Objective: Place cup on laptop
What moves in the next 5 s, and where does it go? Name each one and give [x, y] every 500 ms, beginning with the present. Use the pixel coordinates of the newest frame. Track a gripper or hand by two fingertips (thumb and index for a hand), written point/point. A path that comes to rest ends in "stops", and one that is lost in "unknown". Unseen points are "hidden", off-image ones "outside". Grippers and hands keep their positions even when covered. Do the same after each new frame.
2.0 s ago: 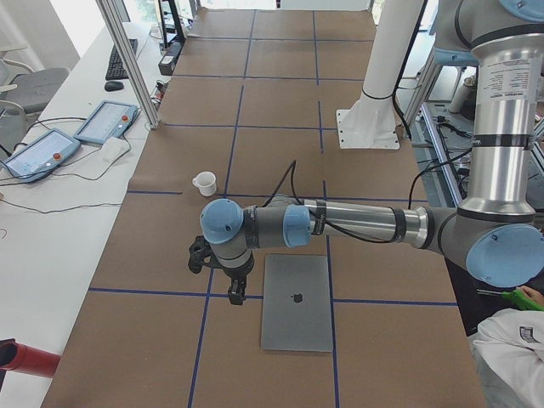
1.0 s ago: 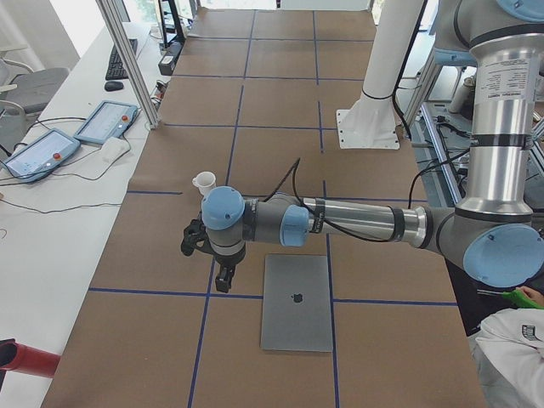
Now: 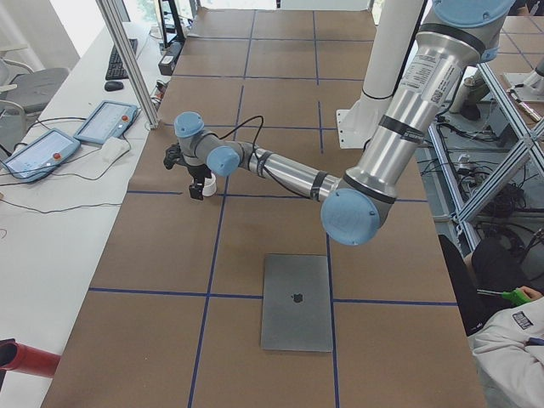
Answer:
white cup: [205, 184] [205, 184] [205, 184] [205, 184] [209, 186] [222, 194] [236, 204] [272, 249] [297, 285] [301, 289] [304, 293]
human hand on the left: outside outside outside outside [515, 292]/[510, 285] [524, 295]/[518, 288] [533, 297]/[526, 292] [531, 294]/[523, 292] [531, 290]/[523, 292] [533, 290]/[526, 293] [535, 290]/[529, 295]
human hand on the right: [521, 288]/[527, 292] [519, 287]/[525, 292] [519, 288]/[525, 292] [519, 288]/[525, 293] [521, 289]/[526, 293] [528, 293]/[531, 291] [534, 297]/[536, 290] [534, 298]/[536, 292] [536, 298]/[538, 292] outside outside
robot's left gripper: [201, 200]/[209, 180] [190, 189]/[198, 171] [188, 188]/[195, 171] [193, 192]/[199, 176] [195, 191]/[199, 182] [194, 187]/[195, 184] [222, 209]/[223, 206] [262, 259]/[262, 255] [280, 289]/[281, 284] [285, 297]/[285, 292] [286, 298]/[287, 293]

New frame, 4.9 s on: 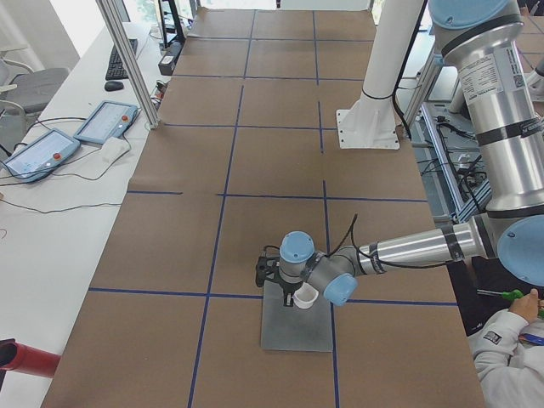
human hand on the left: [535, 290]/[529, 295] [537, 292]/[531, 296] [538, 294]/[532, 296] [541, 301]/[537, 300] [542, 306]/[538, 301] [540, 304]/[534, 297] [537, 302]/[530, 293] [538, 299]/[530, 293] [538, 297]/[530, 292] [540, 302]/[534, 294] [542, 308]/[538, 294]
robot's left gripper: [287, 298]/[287, 294] [281, 303]/[283, 287] [270, 313]/[273, 291] [261, 309]/[266, 285] [255, 312]/[259, 284] [256, 315]/[260, 282] [257, 307]/[262, 275] [259, 306]/[264, 274] [260, 305]/[265, 274] [260, 302]/[265, 271] [257, 298]/[263, 267]

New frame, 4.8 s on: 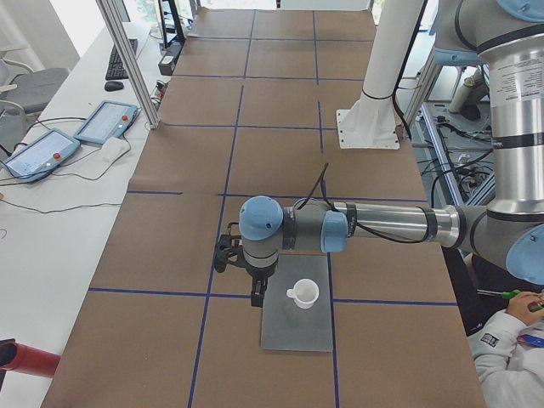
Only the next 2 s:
human hand on the left: [542, 309]/[539, 297] [541, 305]/[536, 289] [535, 301]/[530, 289] [529, 297]/[524, 289] [533, 303]/[527, 295]
robot's left gripper: [259, 301]/[264, 269] [255, 293]/[261, 262] [260, 306]/[264, 275] [272, 309]/[273, 277] [272, 308]/[273, 276]

